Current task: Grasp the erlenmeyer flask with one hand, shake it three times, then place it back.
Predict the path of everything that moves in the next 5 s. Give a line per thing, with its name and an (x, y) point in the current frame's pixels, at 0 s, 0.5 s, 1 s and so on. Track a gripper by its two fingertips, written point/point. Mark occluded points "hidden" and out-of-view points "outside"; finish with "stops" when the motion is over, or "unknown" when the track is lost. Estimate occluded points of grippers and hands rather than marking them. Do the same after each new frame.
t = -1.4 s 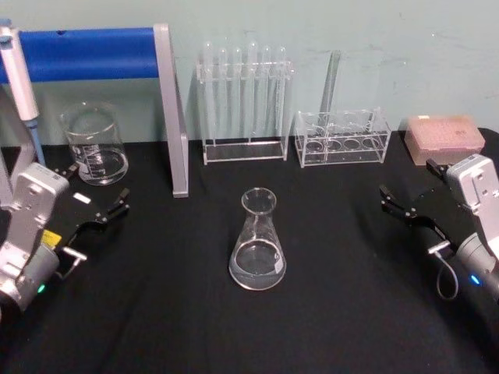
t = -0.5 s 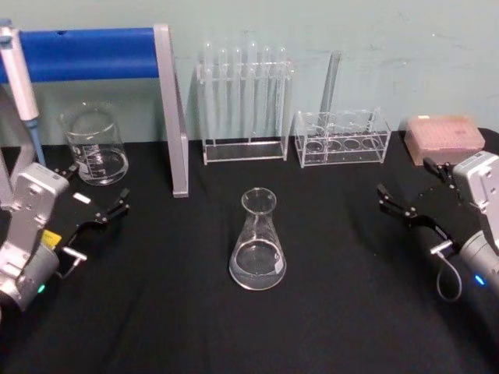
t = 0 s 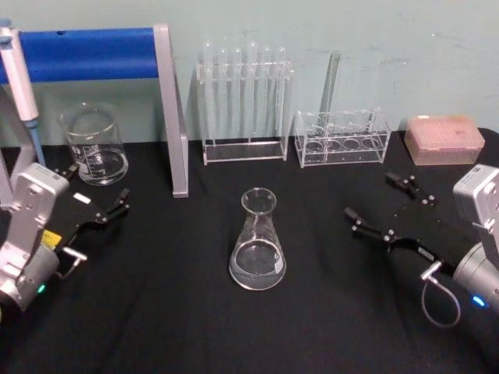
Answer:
glass erlenmeyer flask: (257, 243) (257, 243) (257, 243) (257, 243) (257, 243) (257, 243) (257, 243) (257, 243) (257, 243) (258, 242) (291, 200)
robot's right gripper: (355, 211)/(394, 178) (314, 246)/(346, 204) (284, 248)/(312, 210) (264, 236)/(291, 200) (250, 231)/(277, 196) (245, 229)/(272, 194) (245, 229)/(273, 194) (246, 228)/(273, 194) (250, 221)/(267, 200) (253, 219)/(265, 203) (275, 171)/(291, 158)

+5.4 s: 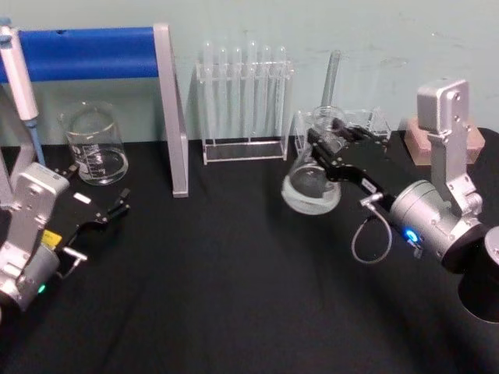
glass erlenmeyer flask: (317, 166) (314, 164) (292, 167) (239, 180) (304, 158) (333, 152) (326, 154) (261, 164) (315, 155) (366, 148) (326, 156)
robot's right gripper: (314, 136)/(335, 128) (342, 130)/(364, 125) (294, 134)/(315, 126) (222, 158)/(241, 145) (287, 128)/(308, 119) (387, 118)/(411, 114) (325, 124)/(346, 117) (249, 138)/(268, 127) (315, 122)/(336, 115) (386, 117)/(409, 112) (323, 124)/(344, 116)

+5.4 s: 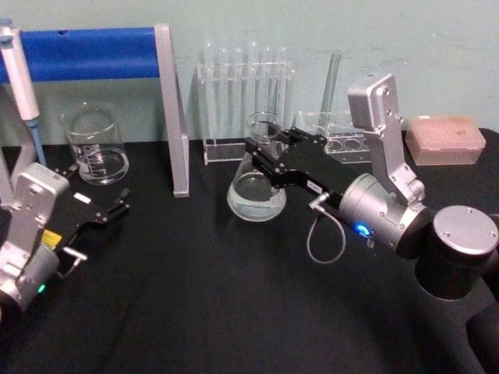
glass erlenmeyer flask: (259, 171) (311, 157) (358, 148) (333, 150) (281, 162) (266, 173) (267, 186) (267, 206) (266, 226) (263, 235) (261, 241)
robot's right gripper: (257, 142)/(276, 131) (285, 132)/(304, 122) (370, 117)/(393, 111) (342, 118)/(364, 112) (265, 137)/(284, 126) (260, 144)/(279, 132) (264, 156)/(281, 143) (264, 181)/(278, 166) (261, 203)/(273, 186) (258, 212)/(269, 195) (255, 219)/(265, 201)

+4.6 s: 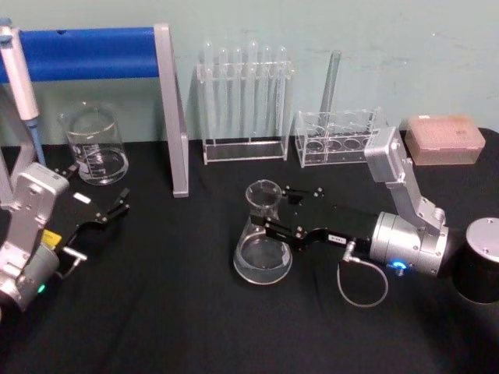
glass erlenmeyer flask: (263, 237) (260, 242) (260, 245) (259, 247) stops
robot's right gripper: (257, 213)/(268, 196) (254, 219)/(264, 201) (252, 222)/(262, 204) (252, 224)/(262, 206) (251, 226)/(261, 208) (251, 228)/(261, 210) (251, 228)/(260, 211) (251, 229)/(261, 211) (251, 229)/(261, 211) (247, 239)/(264, 208) (246, 242)/(267, 202)

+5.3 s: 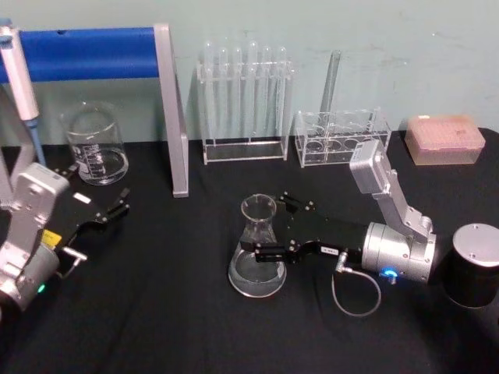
robot's right gripper: (246, 241)/(267, 202) (248, 244)/(269, 204) (275, 253)/(298, 212) (325, 201)/(360, 171) (328, 179)/(368, 162) (317, 186)/(355, 168) stops

